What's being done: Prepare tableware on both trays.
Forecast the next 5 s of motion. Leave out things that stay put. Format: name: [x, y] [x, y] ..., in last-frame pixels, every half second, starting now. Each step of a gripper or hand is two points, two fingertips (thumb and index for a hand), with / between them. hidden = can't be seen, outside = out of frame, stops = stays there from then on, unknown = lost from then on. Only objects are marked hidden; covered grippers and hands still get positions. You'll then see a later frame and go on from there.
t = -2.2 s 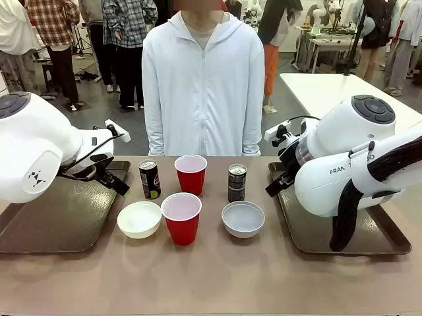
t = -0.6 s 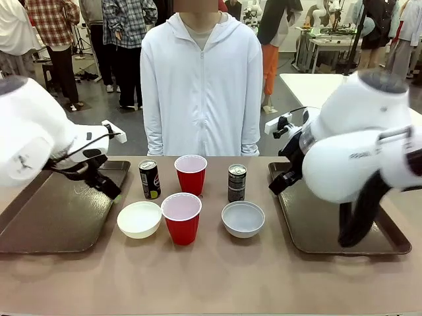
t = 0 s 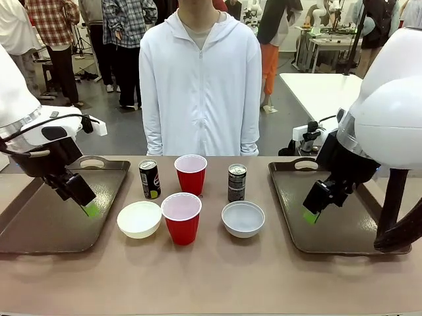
black Pepsi can: [150, 179] [150, 179] [150, 179] [150, 179] [150, 179] [150, 179] [150, 179] [158, 150] [180, 92] [178, 83] [132, 115]
hand on the left: outside outside outside outside outside [147, 144]/[142, 153] [155, 162]/[143, 171] [162, 145]/[157, 158] [172, 87]/[189, 103] [171, 80]/[187, 92] [134, 113]/[132, 120]
robot's left gripper: [94, 214]/[72, 199] [92, 209]/[74, 199] [36, 183]/[33, 196] outside outside outside stops
robot's right gripper: [335, 205]/[309, 219] [330, 213]/[307, 220] [383, 215]/[376, 198] outside outside outside outside outside [408, 187]/[390, 161] [328, 173]/[294, 160] [311, 191]/[276, 186]

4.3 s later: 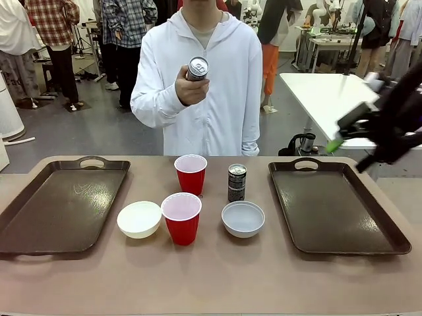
black Pepsi can: [196, 70] [151, 102] [105, 135] [59, 167] stops
dark grey can: [237, 183] [237, 183] [237, 183] [237, 183] [237, 183] [237, 183] [237, 183] [237, 183] [243, 181] [273, 173] [303, 165]
grey bowl: [243, 219] [243, 219] [243, 219] [243, 219] [243, 219] [243, 219] [244, 213] [248, 198] [261, 186] [297, 188] [332, 191]
hand on the left: [185, 67]/[208, 81] [149, 100]/[154, 109] [112, 133]/[100, 137] [75, 165]/[45, 165] outside outside outside outside outside outside outside
hand on the right: outside outside outside outside outside outside outside outside [238, 149]/[245, 155] [263, 157]/[279, 162] [289, 165]/[313, 168]
robot's right gripper: [357, 171]/[328, 152] [312, 189]/[276, 184] [311, 189]/[275, 183] [286, 201]/[253, 199] [276, 208]/[245, 207] [260, 217]/[252, 217] [259, 218]/[253, 218] [259, 212]/[257, 212] [284, 178]/[283, 179] [336, 185]/[335, 185] [353, 190]/[352, 190]

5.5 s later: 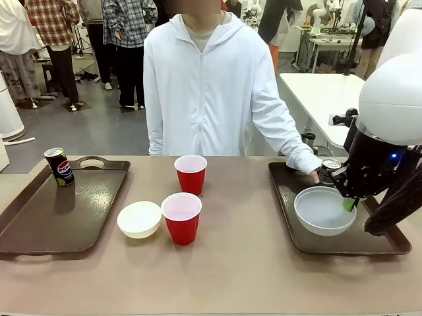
red plastic cup: [191, 174] [191, 174] [191, 174] [191, 174] [191, 174] [191, 174] [191, 174] [191, 174] [191, 174] [183, 165] [192, 90]
grey bowl: [325, 211] [324, 215] [320, 190] [311, 207] [313, 211] stops
hand on the left: outside outside outside outside outside outside [159, 155]/[153, 160] [181, 146]/[167, 162] [197, 168]/[179, 180] [192, 156]/[173, 176] [180, 91]/[203, 107]
hand on the right: [316, 182]/[339, 175] [317, 155]/[326, 156] outside outside outside outside outside outside outside outside outside
robot's left gripper: outside outside outside outside outside outside outside outside outside [13, 163]/outside [67, 177]/[31, 177]
robot's right gripper: [350, 208]/[348, 208] [348, 212]/[347, 212] [342, 191]/[340, 191] [331, 208]/[329, 208] [343, 211]/[324, 209] [370, 199]/[333, 198] [377, 188]/[337, 187] [377, 187]/[337, 186] [378, 187]/[338, 185] outside/[394, 174] outside/[415, 178]

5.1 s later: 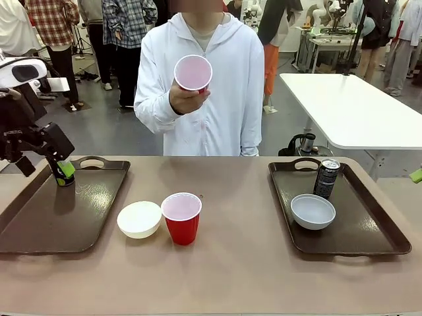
red plastic cup: [193, 75] [161, 107] [98, 160] [70, 182] stops
white bowl: [139, 219] [139, 219] [139, 219] [139, 219] [139, 219] [139, 219] [139, 219] [139, 219] [139, 218] [137, 215] [131, 210]
hand on the left: [178, 78]/[209, 93] [159, 102]/[165, 118] [116, 150]/[90, 158] [110, 168]/[91, 166] [163, 136]/[157, 142] outside outside outside outside outside outside
robot's left gripper: [69, 175]/[33, 175] [68, 174]/[33, 174] [105, 179]/[73, 178] [57, 203]/[20, 199] [70, 196]/[35, 194] [117, 186]/[83, 184] [136, 191]/[104, 190] [133, 209]/[104, 205] [133, 214]/[113, 210] [125, 213]/[118, 211] [122, 209]/[121, 209]

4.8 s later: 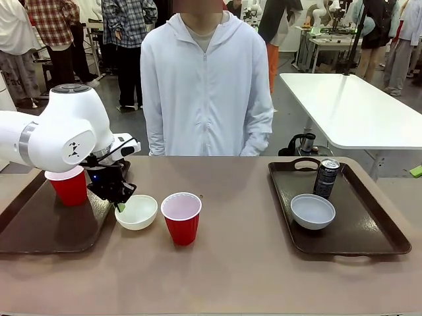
red plastic cup: [181, 218] [181, 218] [181, 218] [184, 207] [216, 193] [255, 177] [294, 161] [297, 170] stops
white bowl: [136, 212] [124, 207] [112, 202] [65, 188] [57, 193] [59, 203] [61, 213] stops
hand on the right: outside outside [193, 192]/[212, 223] [179, 198]/[201, 218] [206, 187]/[230, 200] [242, 171]/[271, 180] [278, 155]/[311, 160] [278, 165]/[314, 169] outside outside outside
robot's left gripper: [122, 210]/[121, 210] [122, 208]/[120, 208] [95, 199]/[94, 199] [47, 186]/[45, 186] [42, 195]/[41, 195] [54, 206]/[41, 207] [56, 208]/[35, 208] [49, 201]/[19, 200] [26, 194]/outside [25, 196]/outside [30, 180]/[4, 181]

